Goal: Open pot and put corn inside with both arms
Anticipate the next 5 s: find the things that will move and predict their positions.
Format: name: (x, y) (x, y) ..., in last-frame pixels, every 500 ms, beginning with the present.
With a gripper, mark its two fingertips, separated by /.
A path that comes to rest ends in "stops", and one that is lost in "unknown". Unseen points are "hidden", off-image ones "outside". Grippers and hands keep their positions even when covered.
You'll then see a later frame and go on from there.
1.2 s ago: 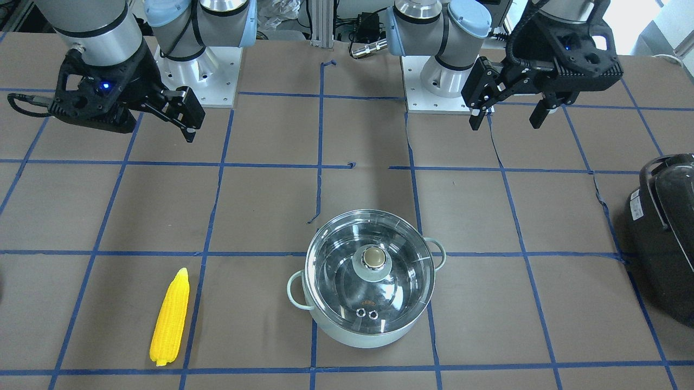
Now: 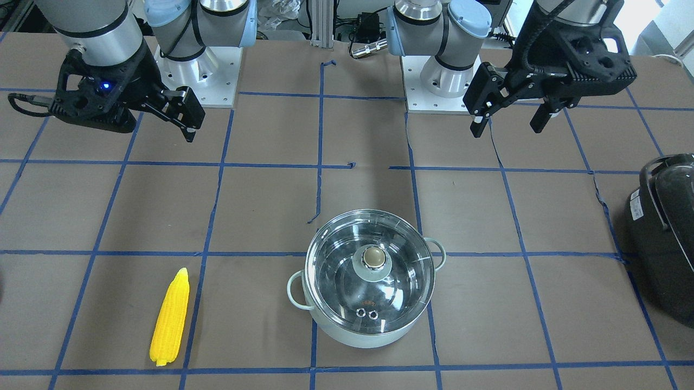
glass pot lid: (370, 270) (370, 270) (370, 270) (370, 270) (376, 267) (384, 263) (423, 265) (491, 272) (558, 278) (546, 275) (534, 271)
yellow corn cob: (170, 317) (170, 317) (170, 317) (170, 317) (170, 317) (170, 317) (170, 317) (170, 317) (170, 317) (171, 310) (171, 303)
robot's left gripper: (530, 131)/(475, 135) (474, 200)/(419, 202) (403, 255)/(354, 257) (391, 256)/(345, 256) (380, 261)/(353, 261) (385, 256)/(359, 255) (453, 238)/(424, 239) (571, 259)/(544, 259) (574, 271)/(552, 270) (555, 267)/(534, 267) (547, 261)/(527, 261)
robot's right gripper: (191, 138)/(136, 128) (192, 133)/(137, 124) (187, 135)/(133, 125) (185, 146)/(131, 136) (182, 199)/(131, 190) (181, 255)/(135, 248) (186, 296)/(142, 290) (197, 318)/(155, 312) (192, 321)/(158, 315) (182, 320)/(163, 317) (175, 309)/(153, 306)

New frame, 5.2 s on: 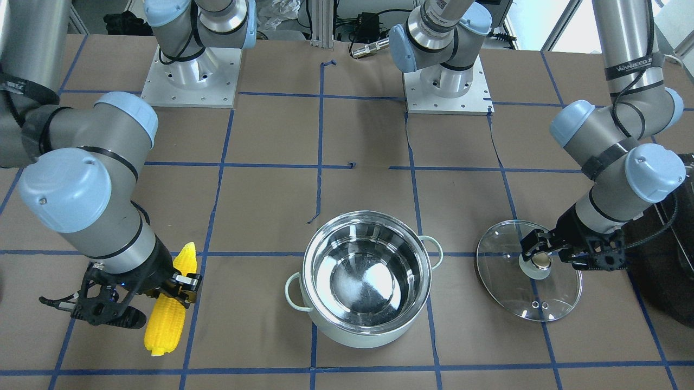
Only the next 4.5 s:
yellow corn cob: (171, 300) (249, 287) (326, 274) (364, 270) (366, 274) (368, 278) stops
robot's left gripper: (555, 259)/(523, 259) (572, 244)/(531, 246) (559, 200)/(513, 205) (537, 173)/(489, 180) (516, 159)/(468, 168) (498, 152)/(449, 159) (496, 150)/(447, 156) (496, 148)/(446, 154) (496, 132)/(446, 137) (496, 123)/(446, 128)
robot's right gripper: (192, 303)/(171, 299) (286, 290)/(267, 286) (357, 275)/(339, 272) (376, 258)/(359, 255) (379, 263)/(363, 261) (394, 267)/(354, 261) (378, 260)/(332, 252) (297, 253)/(247, 242) (217, 206)/(164, 197) (201, 160)/(147, 152)

